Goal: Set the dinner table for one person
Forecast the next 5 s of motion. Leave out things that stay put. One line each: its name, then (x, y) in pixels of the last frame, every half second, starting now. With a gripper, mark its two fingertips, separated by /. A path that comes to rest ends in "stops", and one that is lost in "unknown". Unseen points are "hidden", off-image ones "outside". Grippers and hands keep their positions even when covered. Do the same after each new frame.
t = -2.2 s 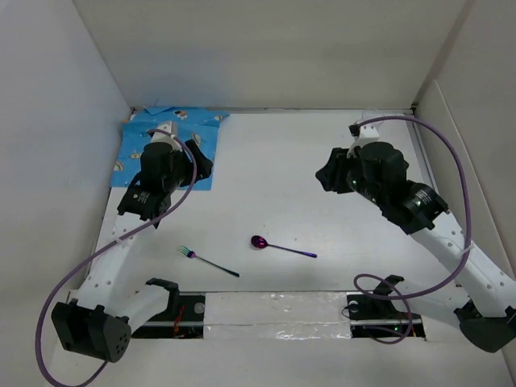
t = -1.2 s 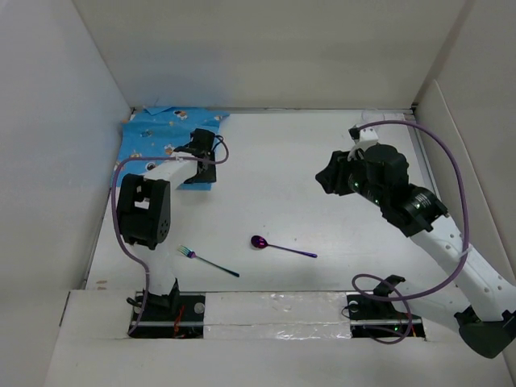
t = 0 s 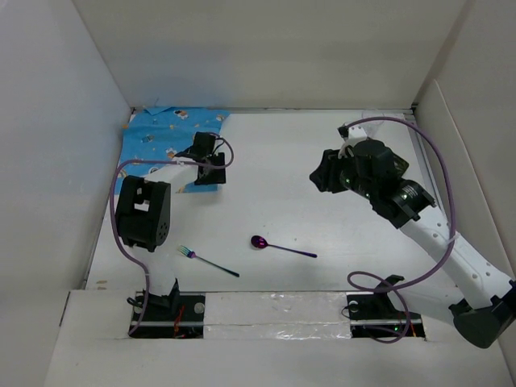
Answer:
blue patterned placemat: (169, 150) (170, 150) (185, 152) (224, 163) (244, 172) (251, 127) (267, 141) (247, 166) (228, 179) (239, 176) (265, 160)
robot's left gripper: (209, 182)/(223, 182) (210, 185)/(216, 185) (228, 165)/(230, 165) (208, 78)/(211, 78) (211, 119)/(213, 119) (261, 42)/(263, 43) (219, 38)/(221, 38) (213, 97)/(215, 96) (210, 110)/(211, 110) (210, 111)/(212, 111) (193, 81)/(194, 81)
robot's right gripper: (310, 175)/(319, 174) (310, 174)/(319, 172) (318, 161)/(323, 160) (316, 150)/(316, 150) (288, 160)/(298, 160) (285, 163)/(297, 163) (319, 130)/(336, 132) (299, 189)/(317, 190) (265, 223)/(278, 219) (261, 212)/(263, 212) (286, 143)/(286, 143)

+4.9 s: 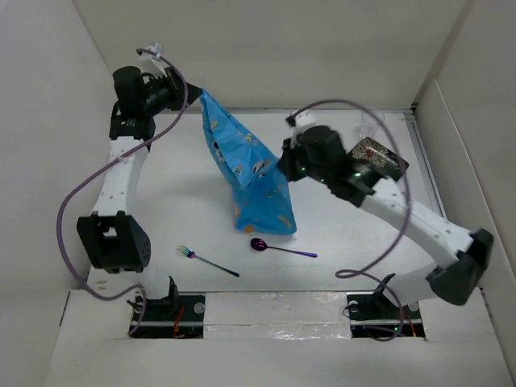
blue patterned placemat: (253, 173) (284, 143) (271, 147) (253, 144) (247, 163) (252, 173) (252, 173) (252, 173) (252, 173) (252, 173) (255, 178)
robot's left gripper: (200, 89)/(201, 89) (156, 80)/(159, 80) (154, 104)/(157, 103) (141, 107)/(144, 106) (174, 100)/(176, 100) (171, 134)/(186, 129) (172, 195)/(188, 188) (162, 212)/(172, 204) (168, 207)/(170, 205) (169, 209)/(170, 208) (168, 215)/(170, 214)
robot's right gripper: (278, 165)/(278, 165) (351, 98)/(351, 98) (334, 102)/(334, 102) (341, 116)/(341, 116) (315, 115)/(315, 115) (316, 119)/(319, 120) (302, 184)/(309, 184) (322, 204)/(334, 207) (331, 217)/(337, 218) (329, 211)/(332, 211) (338, 216)/(338, 216)

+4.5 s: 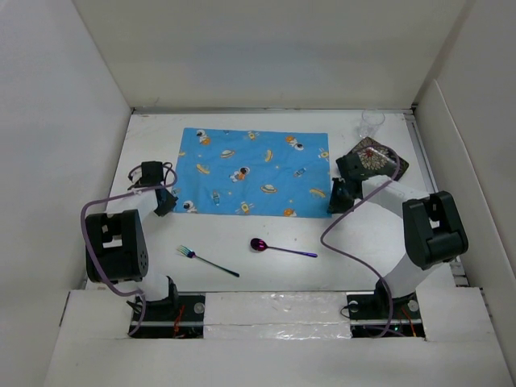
blue patterned placemat: (252, 173) (256, 178) (259, 184) stops
dark floral square plate: (373, 166) (373, 166) (373, 166) (373, 166) (373, 166) (373, 166) (381, 172) (330, 173) (258, 172) (255, 175) (253, 179)
robot's left gripper: (169, 210)/(170, 208) (169, 216)/(170, 214) (175, 220)/(177, 219) (160, 204)/(172, 193) (217, 149)/(224, 147) (225, 174)/(234, 172) (224, 170)/(233, 168) (221, 142)/(233, 140) (215, 146)/(227, 143) (215, 152)/(227, 149) (215, 154)/(227, 152)
robot's right gripper: (330, 211)/(331, 212) (340, 216)/(340, 216) (347, 219)/(347, 219) (360, 184)/(360, 184) (394, 179)/(400, 193) (385, 180)/(388, 189) (387, 183)/(387, 183) (342, 172)/(342, 172) (280, 179)/(280, 179) (273, 182)/(273, 182) (271, 183)/(276, 186)

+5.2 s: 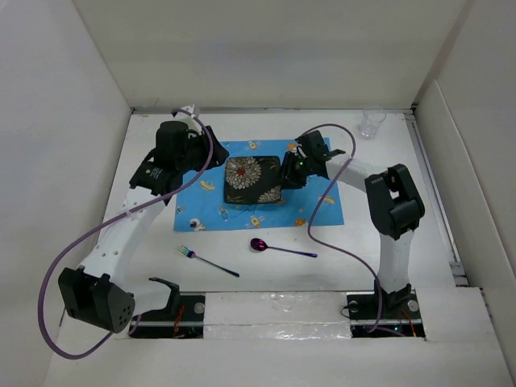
clear cup: (372, 122) (372, 122) (372, 122) (369, 127) (354, 131) (331, 138) (320, 142) stops
robot's left gripper: (215, 155)/(227, 152) (220, 154)/(223, 154) (219, 157)/(230, 156) (219, 161)/(229, 159) (222, 160)/(232, 158) (223, 159)/(233, 158) (221, 162)/(233, 160) (220, 150)/(225, 150) (216, 141)/(221, 140) (213, 141)/(219, 141) (210, 142)/(216, 141)
robot's right gripper: (272, 185)/(278, 187) (316, 160)/(316, 160) (386, 94)/(396, 103) (383, 127)/(383, 127) (356, 110)/(356, 110) (329, 137)/(329, 137) (332, 138)/(333, 138) (338, 129)/(344, 130) (293, 218)/(298, 217) (278, 251)/(287, 245) (278, 247)/(281, 246)

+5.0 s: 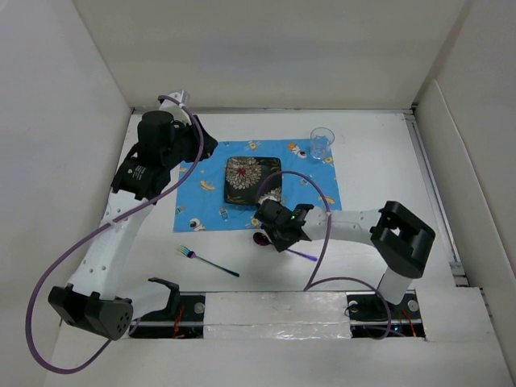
purple spoon: (282, 247) (280, 253) (295, 179) (305, 179) stops
iridescent fork: (207, 261) (207, 261) (207, 261) (207, 261) (207, 261) (207, 261) (206, 262) (204, 233) (202, 179) (199, 183) (198, 183)
robot's left gripper: (210, 142)/(216, 141) (213, 147)/(219, 146) (214, 151)/(221, 150) (213, 156)/(220, 155) (207, 141)/(213, 140) (189, 126)/(199, 124) (179, 142)/(190, 139) (180, 150)/(191, 148) (174, 154)/(184, 150) (185, 171)/(195, 167) (185, 172)/(195, 168)
robot's right gripper: (278, 248)/(280, 247) (278, 249)/(278, 249) (298, 174)/(298, 174) (306, 176)/(306, 176) (294, 180)/(294, 180) (222, 253)/(228, 247) (200, 266)/(205, 259) (202, 258)/(202, 258) (199, 174)/(199, 174) (201, 179)/(201, 179) (199, 178)/(199, 178)

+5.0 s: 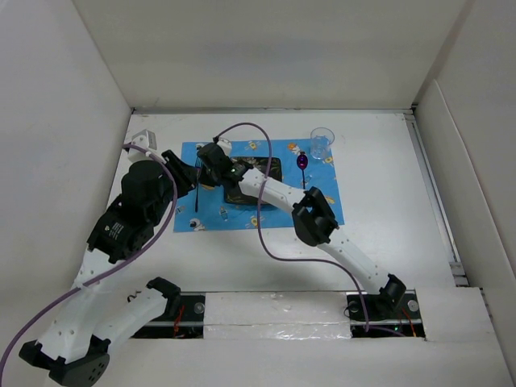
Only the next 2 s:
robot's left gripper: (185, 172)/(195, 168) (186, 171)/(197, 167) (188, 169)/(198, 165) (165, 145)/(192, 135) (156, 135)/(187, 122)
robot's right gripper: (199, 179)/(199, 179) (204, 178)/(204, 178) (202, 177)/(210, 179) (204, 134)/(228, 137) (375, 115)/(400, 126)

